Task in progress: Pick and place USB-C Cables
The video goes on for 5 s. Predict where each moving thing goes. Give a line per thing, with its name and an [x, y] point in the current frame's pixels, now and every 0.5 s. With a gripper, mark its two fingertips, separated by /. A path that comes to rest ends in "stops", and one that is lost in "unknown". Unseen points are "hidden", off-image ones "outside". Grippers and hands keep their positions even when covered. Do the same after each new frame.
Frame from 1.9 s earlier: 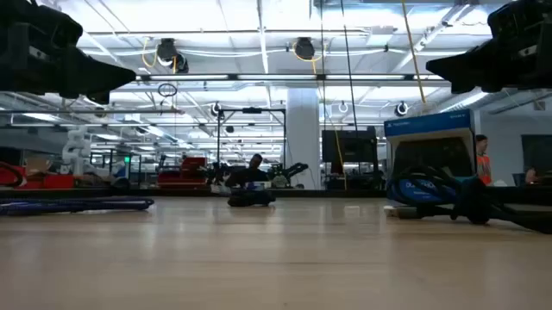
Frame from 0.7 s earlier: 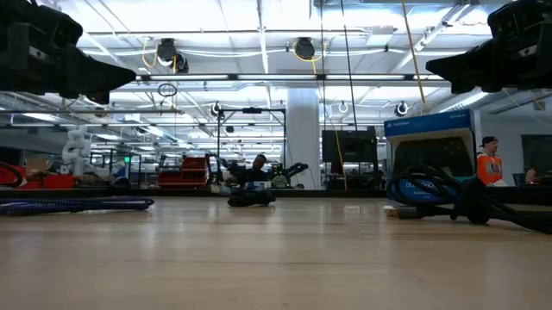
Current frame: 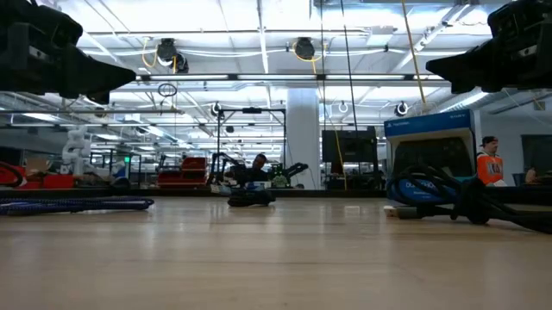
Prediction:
robot's right gripper: [418, 74]/[418, 74] [418, 74]/[418, 74] [418, 74]/[418, 74] [419, 74]/[419, 74] [420, 46]/[420, 46] [409, 6]/[409, 6] outside outside outside outside outside

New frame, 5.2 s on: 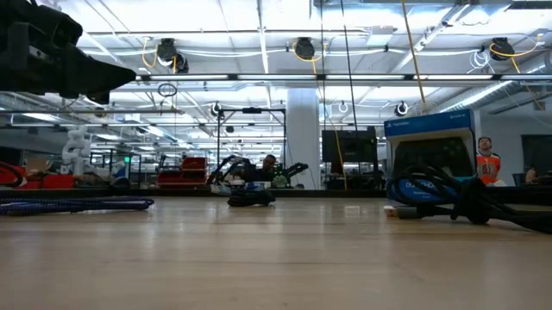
black bundled USB cable: [470, 200] [470, 200] [470, 200] [470, 200] [470, 200] [470, 200] [470, 200] [470, 200] [470, 200] [467, 199] [461, 141]
robot's left gripper: [134, 76]/[132, 75] [131, 44]/[129, 43] outside outside outside outside outside outside outside stops
robot's right gripper: outside outside outside outside outside [471, 20]/[469, 25] [502, 132]/[493, 142] [501, 174]/[492, 182] [504, 206]/[493, 210] [499, 238]/[493, 238] [473, 200]/[472, 200]

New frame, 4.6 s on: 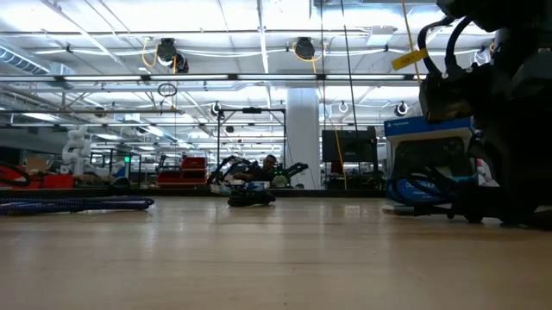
black bundled USB cable: [467, 199] [459, 127] [452, 55] hidden hidden hidden hidden hidden hidden hidden hidden
robot's right gripper: [497, 237]/[494, 236] [463, 184]/[462, 185] [422, 79]/[422, 80] [411, 15]/[410, 16] outside outside outside outside outside outside outside

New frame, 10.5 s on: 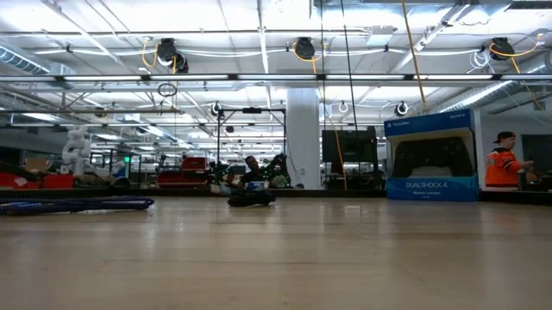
robot's left gripper: outside outside outside outside outside outside outside outside [127, 17]/[116, 7] outside outside

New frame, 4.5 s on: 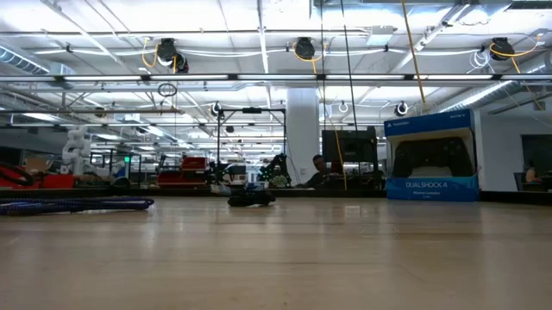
robot's left gripper: outside outside outside outside [143, 35]/[145, 26] [126, 93]/[128, 90] [106, 160]/[108, 159] [103, 184]/[107, 183] [99, 186]/[103, 185] [101, 201]/[102, 205] [98, 216]/[98, 222]

